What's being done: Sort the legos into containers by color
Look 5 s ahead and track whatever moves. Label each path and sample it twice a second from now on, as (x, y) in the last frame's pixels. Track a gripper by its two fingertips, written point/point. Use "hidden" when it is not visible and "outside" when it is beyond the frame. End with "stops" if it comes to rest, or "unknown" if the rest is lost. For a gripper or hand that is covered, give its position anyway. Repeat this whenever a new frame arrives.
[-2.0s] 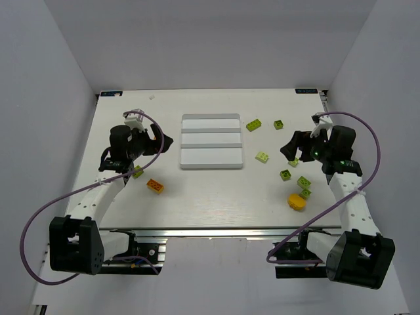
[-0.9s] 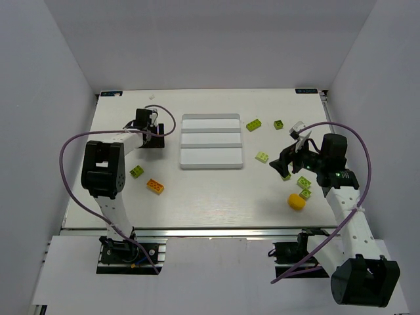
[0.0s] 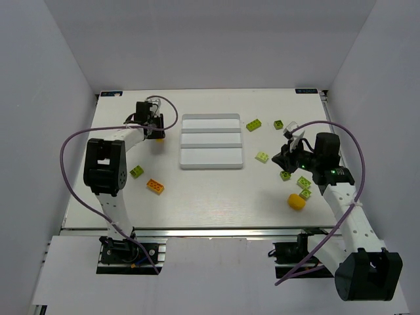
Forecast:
short orange brick: (160, 137) (186, 120) (193, 121) stops
robot's left gripper: (158, 135)/(164, 135) (186, 113)/(192, 113) (191, 119)/(197, 119) (188, 118)/(199, 118) (184, 118)/(184, 118) (153, 145)/(171, 144) (149, 147)/(168, 147) (146, 146)/(165, 146) (148, 147)/(167, 149) stops
robot's right gripper: (272, 158)/(273, 157) (272, 159)/(272, 159) (272, 159)/(272, 159) (271, 159)/(272, 158) (267, 165)/(277, 154) (282, 184)/(295, 169) (290, 209)/(298, 193) (292, 207)/(297, 198) (256, 152)/(260, 142) (212, 113)/(216, 105) (205, 119)/(209, 111)

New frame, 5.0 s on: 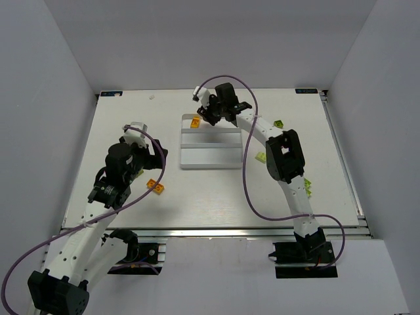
long orange brick: (156, 186) (156, 186) (156, 186) (157, 187) (169, 166) (210, 112) hidden (222, 123) stops
robot's left gripper: (147, 147)/(167, 150) (155, 167)/(169, 161) (150, 192)/(164, 181) (152, 194)/(164, 184) (166, 172)/(172, 167) (210, 118)/(216, 119) (222, 116)/(226, 121) (216, 114)/(225, 123) (207, 112)/(211, 113) (164, 134)/(184, 138) (161, 135)/(181, 139)
robot's right gripper: (205, 119)/(209, 111) (210, 126)/(215, 118) (235, 149)/(247, 133) (245, 170)/(255, 155) (251, 167)/(258, 158) (258, 160)/(258, 159) (259, 159)/(260, 159) (261, 159)/(264, 157) (263, 161)/(275, 152) (272, 158)/(283, 153) (276, 170)/(290, 165)

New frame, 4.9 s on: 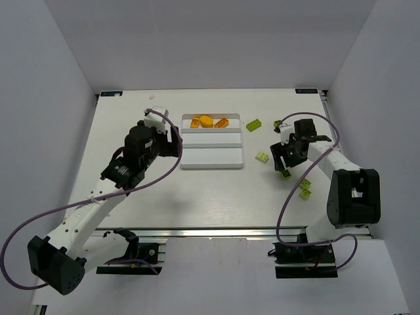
square green brick: (285, 175) (284, 174) (276, 164) (242, 137) (231, 134) stops
robot's right gripper: (276, 169)/(290, 163) (278, 173)/(289, 169) (277, 174)/(283, 171) (231, 128)/(235, 123) (225, 135)/(232, 129) (239, 122)/(244, 119) (249, 115)/(264, 105) (270, 118)/(284, 111) (274, 129)/(286, 124) (275, 126)/(281, 124) (248, 124)/(253, 121)

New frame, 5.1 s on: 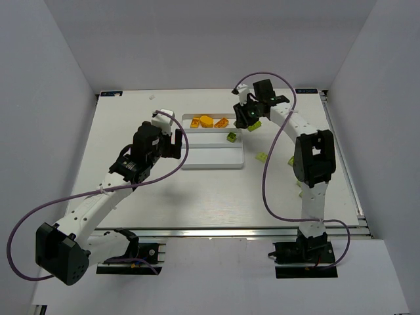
robot's left gripper: (161, 137)/(181, 142) (169, 139)/(188, 147) (212, 138)/(215, 139) (245, 125)/(256, 134) (250, 121)/(261, 131) (250, 121)/(261, 130) (253, 124)/(257, 127) (254, 127)/(258, 131) (255, 117)/(259, 121) (215, 128)/(220, 131) (210, 130)/(214, 134)
robot's right gripper: (237, 126)/(242, 122) (219, 132)/(226, 126) (243, 130)/(245, 130) (277, 128)/(289, 126) (281, 136)/(291, 132) (285, 136)/(294, 132) (288, 136)/(297, 132) stops

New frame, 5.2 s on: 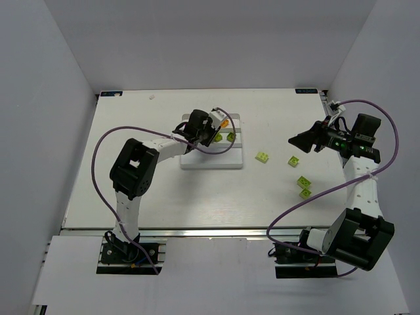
medium green brick: hidden hidden (136, 172) (136, 172) (137, 172) (153, 155) (179, 136) (193, 135) (196, 135) stops
robot's left gripper: (208, 133)/(213, 137) (201, 123)/(214, 131) (156, 142)/(175, 138) (132, 177)/(147, 164) (133, 176)/(145, 167) (143, 168)/(152, 162) (179, 138)/(187, 136) (190, 133)/(199, 131) (192, 134)/(192, 134) (175, 125)/(189, 126) (178, 128)/(191, 130)
robot's right gripper: (289, 139)/(298, 135) (288, 141)/(297, 136) (281, 151)/(291, 144) (278, 153)/(289, 146) (278, 154)/(289, 146) (278, 154)/(289, 147) (279, 154)/(290, 147) (280, 154)/(292, 147) (284, 154)/(294, 148) (291, 165)/(306, 157) (288, 166)/(299, 158)

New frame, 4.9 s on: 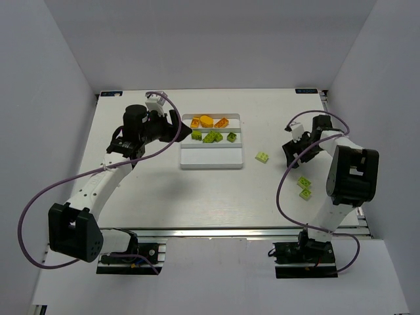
medium pale lime brick: (262, 157) (262, 157) (262, 157) (262, 157) (262, 157) (260, 155) (244, 146) (220, 150) (210, 154) stops
robot's left gripper: (178, 128)/(191, 130) (178, 129)/(191, 130) (176, 128)/(190, 129) (185, 133)/(197, 135) (188, 133)/(199, 137) stops
robot's right gripper: (288, 166)/(301, 158) (286, 161)/(290, 157) (234, 143)/(237, 138) (228, 151)/(235, 143) (257, 159)/(265, 148) (260, 157)/(263, 152) (237, 143)/(240, 138) (223, 149)/(227, 141) (277, 169)/(289, 157) (296, 182)/(309, 171) (299, 186)/(306, 180)

